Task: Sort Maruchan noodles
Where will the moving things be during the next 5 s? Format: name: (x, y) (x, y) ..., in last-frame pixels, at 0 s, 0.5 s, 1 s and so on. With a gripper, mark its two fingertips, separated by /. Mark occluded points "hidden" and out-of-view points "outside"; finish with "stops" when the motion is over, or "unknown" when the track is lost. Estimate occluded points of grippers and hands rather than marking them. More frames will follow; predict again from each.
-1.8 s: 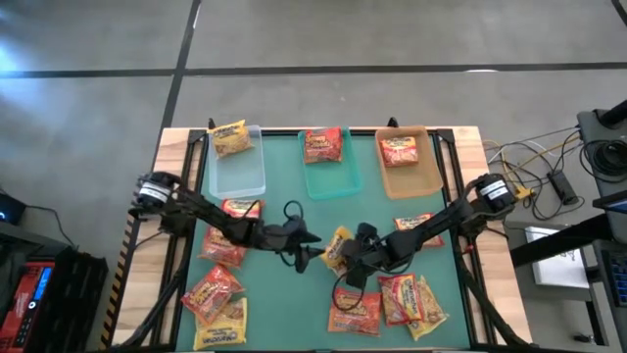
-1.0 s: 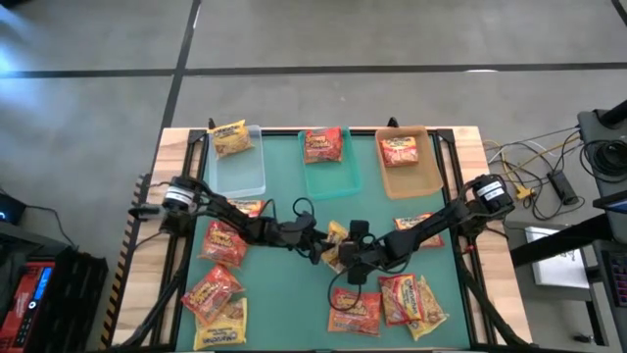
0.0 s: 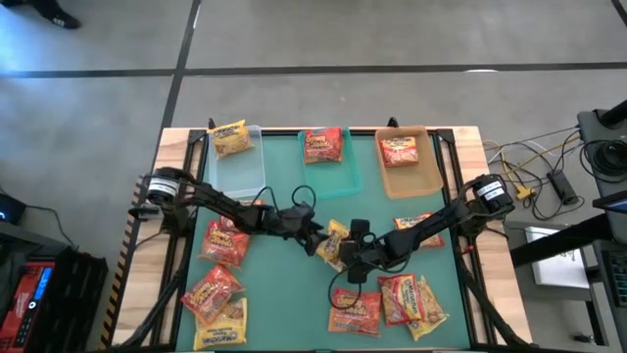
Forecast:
robot's left gripper: (323, 228)/(329, 236) (322, 235)/(327, 242) (321, 241)/(326, 248) (323, 240)/(328, 247) (323, 239)/(328, 246) (324, 236)/(328, 244) (324, 235)/(329, 243) (323, 233)/(328, 240) (326, 237)/(331, 243) stops
robot's right gripper: (342, 256)/(343, 242) (341, 256)/(342, 242) (336, 254)/(336, 240) (332, 250)/(332, 237) (331, 250)/(332, 236) (331, 249)/(332, 236) (331, 250)/(332, 237) (335, 251)/(336, 237) (333, 251)/(334, 237) (332, 251)/(334, 238) (345, 256)/(348, 242)

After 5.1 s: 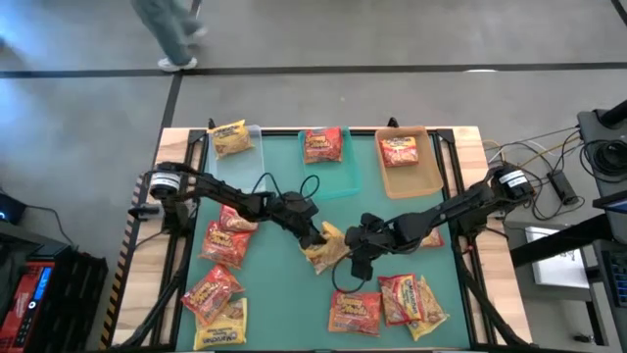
yellow noodle packet: (325, 248) (305, 205) (268, 160) (235, 148) (233, 149) (229, 147) (230, 153) (232, 159) stops
red noodle packet: (355, 313) (355, 313) (355, 313) (355, 313) (355, 313) (355, 313) (355, 313) (355, 313) (355, 313) (353, 311) (344, 295)
robot's left gripper: (324, 238)/(326, 242) (306, 202)/(308, 206) (262, 148)/(266, 152) (230, 140)/(235, 145) (230, 138)/(236, 144) (218, 127)/(226, 134) (214, 126)/(222, 133) (236, 137)/(244, 143) (270, 157)/(276, 165) (286, 190)/(291, 200) (287, 205)/(291, 216)
robot's right gripper: (347, 256)/(350, 243) (348, 256)/(351, 243) (346, 249)/(349, 236) (346, 248)/(349, 236) (346, 248)/(349, 236) (346, 248)/(349, 236) (346, 248)/(350, 236) (363, 260)/(370, 250) (361, 304)/(366, 293) (364, 331)/(367, 319) (348, 301)/(351, 288)

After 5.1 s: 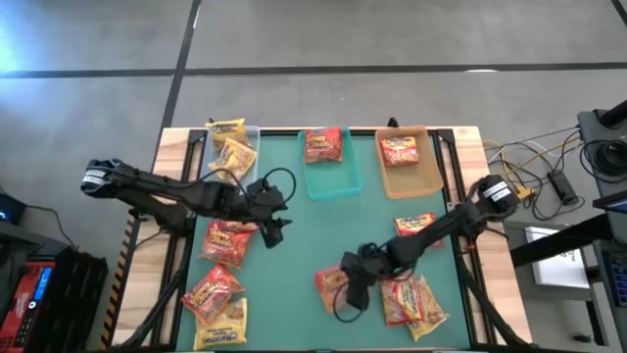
red noodle packet: (340, 288) (332, 259) (333, 260) (338, 260) (336, 257) (327, 254) (321, 253) stops
robot's left gripper: (287, 209)/(291, 220) (283, 220)/(287, 230) (290, 226)/(293, 234) (293, 228)/(296, 236) (305, 240)/(308, 248) (309, 242)/(312, 249) (307, 243)/(311, 249) (304, 244)/(309, 249) (314, 250)/(318, 256) stops
robot's right gripper: (344, 290)/(347, 278) (333, 271)/(337, 260) (341, 272)/(347, 261) (347, 275)/(353, 264) (346, 272)/(352, 260) (333, 267)/(338, 255) (327, 265)/(331, 252) (326, 264)/(329, 251) (325, 263)/(328, 250) (328, 271)/(331, 257) (337, 272)/(340, 259)

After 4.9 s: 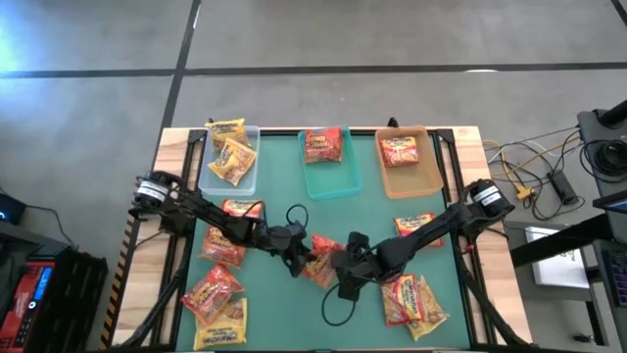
red noodle packet: (321, 261) (322, 227) (320, 169) (324, 150) (328, 171) stops
red and yellow noodle packet: (418, 231) (418, 231) (418, 231) (418, 231) (418, 231) (418, 231) hidden hidden hidden (398, 237) (363, 247)
robot's left gripper: (315, 256)/(316, 257) (316, 226)/(316, 228) (311, 164)/(312, 165) (320, 149)/(322, 151) (312, 132)/(315, 137) (309, 151)/(313, 157) (292, 211)/(294, 218) (295, 228)/(296, 235) (310, 249)/(310, 257) (307, 260)/(306, 268) (307, 260)/(306, 269)
robot's right gripper: (336, 273)/(339, 259) (344, 282)/(347, 269) (345, 282)/(348, 269) (344, 282)/(348, 269) (345, 282)/(349, 268) (351, 285)/(356, 273) (381, 254)/(390, 243) (403, 238)/(415, 229) (409, 245)/(420, 237) (390, 255)/(399, 246) (337, 267)/(341, 255)

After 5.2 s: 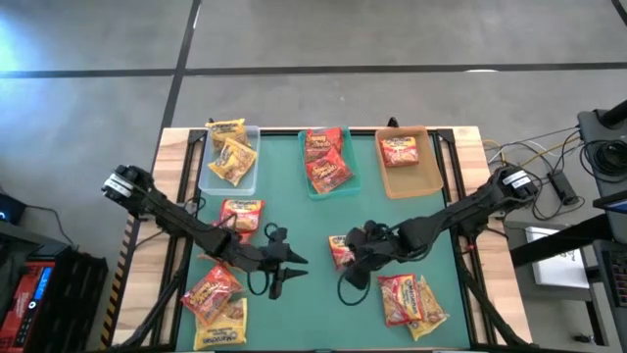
robot's left gripper: (308, 263)/(307, 272) (319, 273)/(320, 280) (324, 258)/(326, 265) (334, 255)/(336, 262) (336, 246)/(339, 253) (334, 248)/(337, 255) (333, 249)/(335, 256) (332, 250)/(335, 256) (332, 248)/(335, 255) (331, 246)/(334, 253) (317, 231)/(321, 237)
robot's right gripper: (343, 263)/(348, 250) (370, 246)/(379, 237) (351, 271)/(357, 260) (348, 273)/(352, 261) (359, 267)/(364, 256) (364, 244)/(373, 236) (365, 244)/(379, 236) (352, 248)/(364, 239) (346, 249)/(357, 240) (346, 247)/(353, 242) (345, 248)/(352, 242)

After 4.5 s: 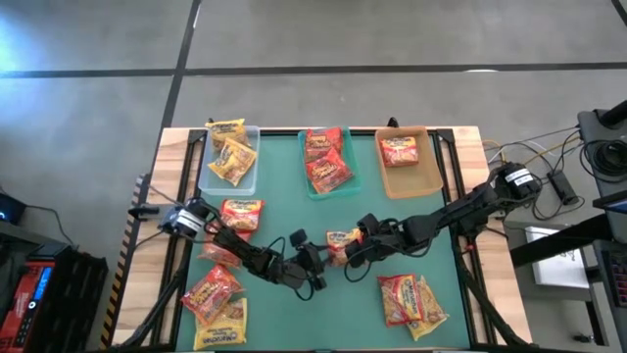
red and yellow noodle packet: (347, 247) (344, 249) (340, 250) (336, 249) (328, 238) (333, 209) (371, 161) (396, 141) (401, 146) (405, 149) (407, 150)
robot's left gripper: (331, 246)/(334, 253) (317, 231)/(321, 237) (292, 227)/(296, 232) (289, 232)/(293, 238) (289, 232)/(293, 237) (289, 232)/(293, 237) (287, 227)/(292, 233) (287, 217)/(292, 222) (287, 216)/(292, 221) (291, 222)/(295, 228) (298, 257)/(300, 264)
robot's right gripper: (346, 247)/(353, 242) (345, 248)/(352, 242) (343, 247)/(348, 243) (341, 246)/(344, 243) (336, 234)/(337, 232) (338, 198)/(339, 196) (378, 141)/(380, 140) (405, 135)/(407, 135) (405, 135)/(413, 134) (367, 155)/(375, 152) (332, 215)/(337, 208)

